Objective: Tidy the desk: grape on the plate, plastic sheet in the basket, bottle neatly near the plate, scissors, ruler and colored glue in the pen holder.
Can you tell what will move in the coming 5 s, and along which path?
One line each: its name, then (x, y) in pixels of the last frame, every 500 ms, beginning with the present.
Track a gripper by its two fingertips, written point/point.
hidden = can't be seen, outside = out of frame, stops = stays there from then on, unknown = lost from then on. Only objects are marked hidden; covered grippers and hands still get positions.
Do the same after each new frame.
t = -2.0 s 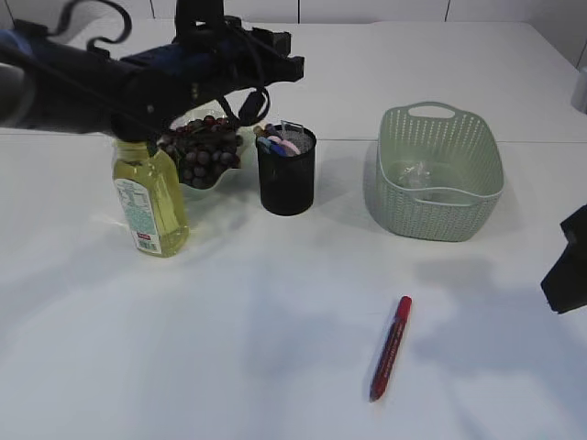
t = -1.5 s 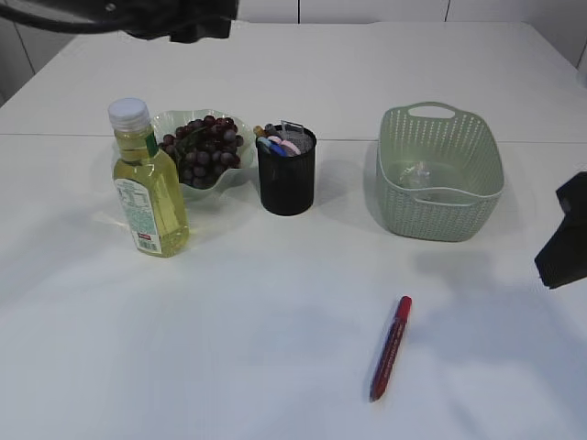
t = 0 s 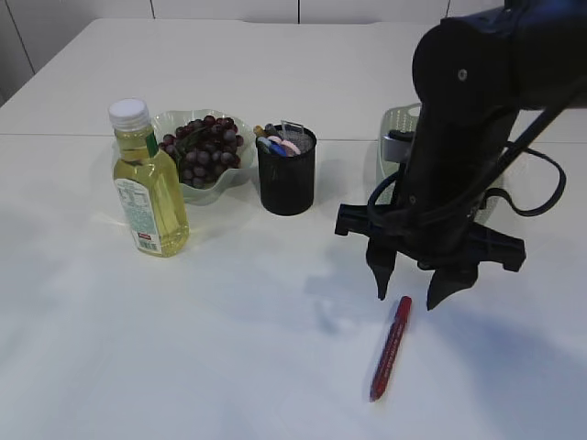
red glitter glue pen: (391, 348) (391, 348) (391, 348) (391, 348) (391, 348) (388, 348) (385, 348) (381, 347) (377, 344) (372, 340) (363, 314)
robot's right gripper: (383, 289)/(426, 298) (383, 309)/(425, 318) (383, 325)/(424, 332) (375, 331)/(413, 338) (371, 327)/(409, 334) (370, 329)/(408, 336) (368, 339)/(404, 346) (369, 339)/(394, 344) (371, 340)/(384, 342) (369, 341)/(382, 340) (351, 327)/(362, 324)

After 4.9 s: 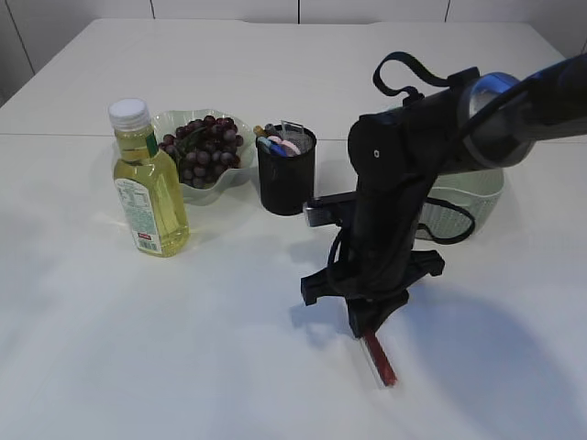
red glitter glue pen: (369, 336) (344, 242) (323, 141) (311, 46) (286, 48) (286, 69) (286, 69) (291, 126) (293, 151) stops
robot's right gripper: (358, 331)/(369, 327) (332, 252)/(342, 248) (307, 137)/(318, 133) (304, 20)/(315, 18) (281, 44)/(291, 42) (282, 69)/(291, 67) (282, 68)/(291, 66) (280, 72)/(294, 69) (284, 83)/(310, 78) (324, 10)/(369, 8) (398, 15)/(450, 8)

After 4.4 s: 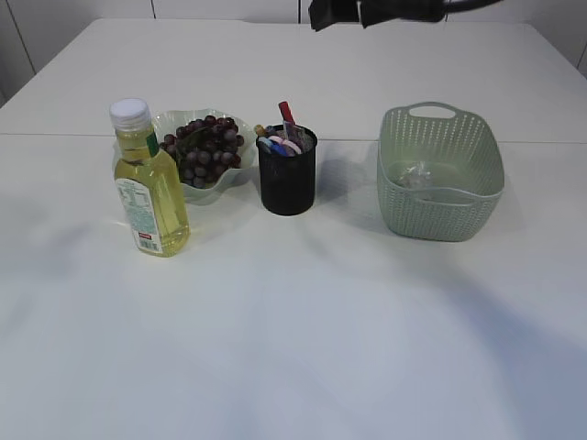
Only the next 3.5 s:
robot's right gripper: (317, 18)/(361, 15) (390, 10)/(442, 4) (488, 54)/(544, 35) outside stops

